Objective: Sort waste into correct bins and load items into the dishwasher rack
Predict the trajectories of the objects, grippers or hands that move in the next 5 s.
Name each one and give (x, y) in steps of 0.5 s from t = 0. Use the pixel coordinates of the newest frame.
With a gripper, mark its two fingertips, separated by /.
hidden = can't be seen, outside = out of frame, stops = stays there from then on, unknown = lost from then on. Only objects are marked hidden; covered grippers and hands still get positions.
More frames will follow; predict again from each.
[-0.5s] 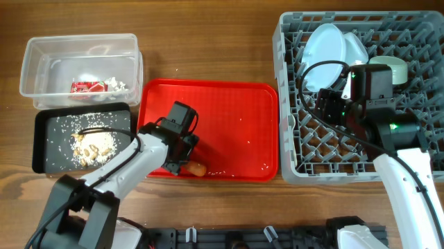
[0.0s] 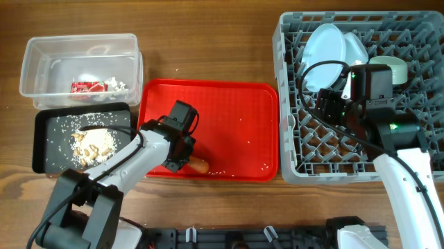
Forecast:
orange carrot: (191, 162) (145, 161) (98, 161) (79, 160) stops
robot's left gripper: (182, 160)/(185, 156) (85, 135)/(86, 131) (70, 164)/(72, 148) (138, 117)/(168, 107) (121, 139)/(159, 138) (120, 170)/(157, 169) (119, 171)/(157, 169) (119, 171)/(156, 169) (119, 171)/(156, 169) (115, 133)/(150, 132) (117, 133)/(151, 131)
robot's right gripper: (319, 100)/(349, 105) (319, 100)/(349, 105) (319, 100)/(349, 105) (294, 108)/(328, 110) (325, 120)/(367, 117) (331, 129)/(376, 127) (323, 131)/(364, 126) (301, 133)/(338, 124) stops

